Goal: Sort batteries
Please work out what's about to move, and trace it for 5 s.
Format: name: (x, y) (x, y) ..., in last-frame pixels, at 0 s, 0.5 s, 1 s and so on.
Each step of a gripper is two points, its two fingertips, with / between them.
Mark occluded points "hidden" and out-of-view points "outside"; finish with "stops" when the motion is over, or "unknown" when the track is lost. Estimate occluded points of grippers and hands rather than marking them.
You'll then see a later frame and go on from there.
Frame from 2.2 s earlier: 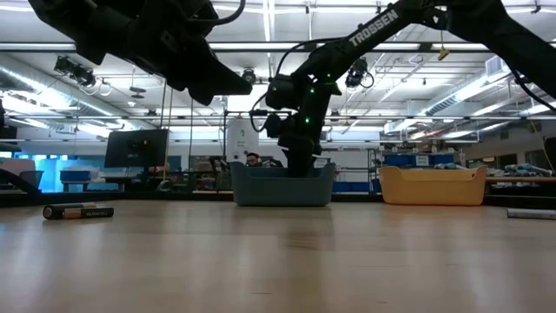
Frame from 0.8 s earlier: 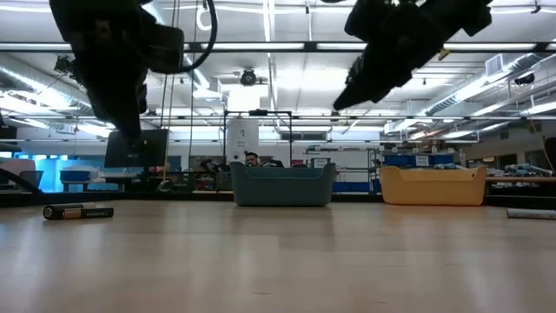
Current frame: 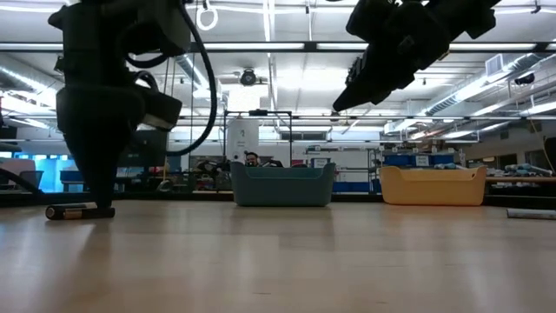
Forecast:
black and copper AA battery: (71, 211) (71, 211) (60, 211) (70, 211) (79, 211) (88, 211) (93, 211) (104, 212) (120, 212) (137, 213) (157, 214)
black and copper AAA battery: (89, 213) (89, 213) (108, 210) hidden hidden hidden hidden hidden hidden hidden hidden
robot's left gripper: (103, 205)/(105, 206) (103, 220)/(103, 222) (120, 212)/(119, 212) (134, 140)/(131, 139) outside outside outside outside outside (30, 39)/(29, 39) (197, 40)/(197, 40)
robot's right gripper: (337, 107)/(337, 108) (337, 107)/(336, 108) (337, 108)/(337, 108) (341, 112)/(341, 113) (341, 112)/(341, 112) (340, 112)/(340, 113) (339, 114)/(339, 114) (339, 113)/(339, 114) (343, 105)/(343, 105) (418, 94)/(417, 94) outside

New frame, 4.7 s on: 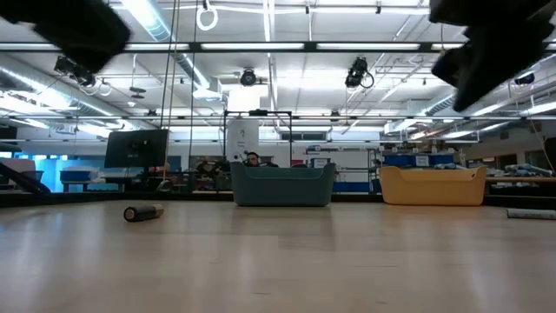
black and copper AA battery: (143, 213) (167, 214) (188, 214) (215, 215) (243, 216) (274, 217) (311, 218) (353, 219) (394, 219) (437, 219) (488, 221)
robot's left gripper: (122, 46)/(122, 46) (213, 52)/(213, 52) (231, 69)/(230, 69) (232, 71)/(232, 70) (232, 70)/(232, 70) (230, 75)/(230, 75) (233, 76)/(233, 75) (236, 73)/(236, 72) (235, 75)/(235, 75) (235, 77)/(235, 77) (234, 80)/(234, 80)
robot's right gripper: (457, 107)/(457, 108) outside outside outside outside outside outside outside outside outside outside

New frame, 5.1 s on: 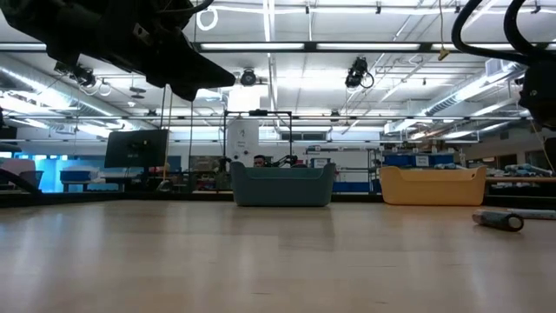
black and copper AA battery: (498, 221) (549, 221) hidden hidden hidden hidden hidden hidden hidden hidden hidden
silver battery: hidden hidden (513, 168) (398, 143) (385, 144) (398, 149) hidden hidden hidden hidden hidden
robot's right gripper: outside outside (496, 169)/(496, 169) (388, 138)/(389, 139) (380, 145)/(381, 145) (392, 150)/(394, 150) (418, 178)/(420, 177) (424, 191)/(426, 191) (424, 195)/(429, 194) (426, 191)/(432, 189) (418, 139)/(419, 138)

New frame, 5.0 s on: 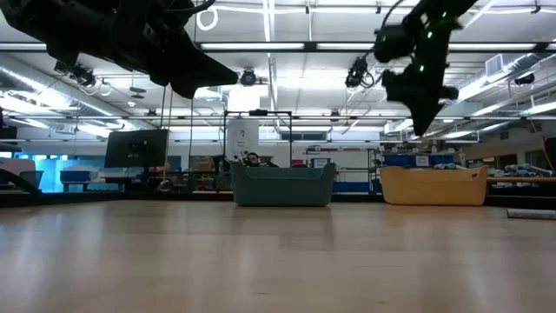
black and copper AA battery: hidden hidden hidden hidden hidden hidden hidden hidden (499, 221) (440, 220) (401, 219)
robot's right gripper: (418, 139)/(419, 138) (466, 99)/(466, 99) outside outside outside outside outside outside outside outside outside

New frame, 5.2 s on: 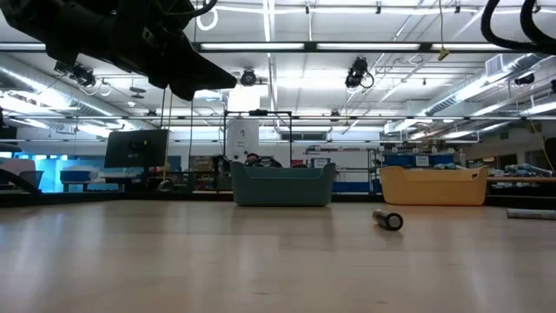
black and copper AA battery: (387, 219) (362, 219) (360, 219) (360, 219) (360, 219) (360, 219) (361, 219) (371, 220) (379, 220) (363, 198) (333, 162)
black and copper AA battery: hidden hidden hidden (554, 238) (536, 239) (529, 239) (541, 239) (552, 238) hidden hidden hidden
robot's left gripper: (236, 82)/(236, 82) (236, 83)/(236, 83) (235, 87)/(235, 87) (261, 88)/(261, 88) (298, 123)/(297, 123) (325, 173)/(319, 174) (368, 166)/(345, 178) (372, 197)/(348, 211) (389, 221)/(364, 235) (359, 246)/(347, 252) (324, 217)/(318, 220)

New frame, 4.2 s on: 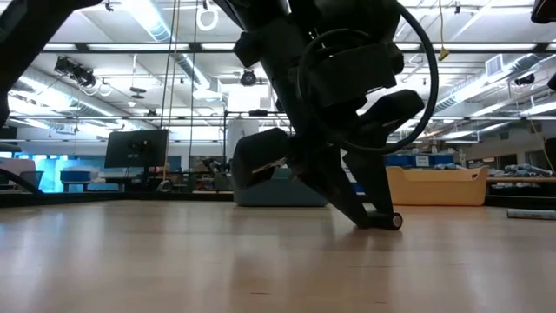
black and copper AA battery: (381, 220) (351, 184) (322, 147) (304, 125) hidden hidden hidden hidden hidden hidden hidden
robot's left gripper: (380, 233)/(358, 244) (343, 250)/(335, 253) (322, 171)/(317, 172) (299, 128)/(297, 128) (272, 162)/(271, 162) (261, 181)/(261, 182) (263, 179)/(263, 180) (298, 126)/(298, 126) (266, 72)/(266, 72) (259, 66)/(259, 66) (258, 72)/(258, 72)

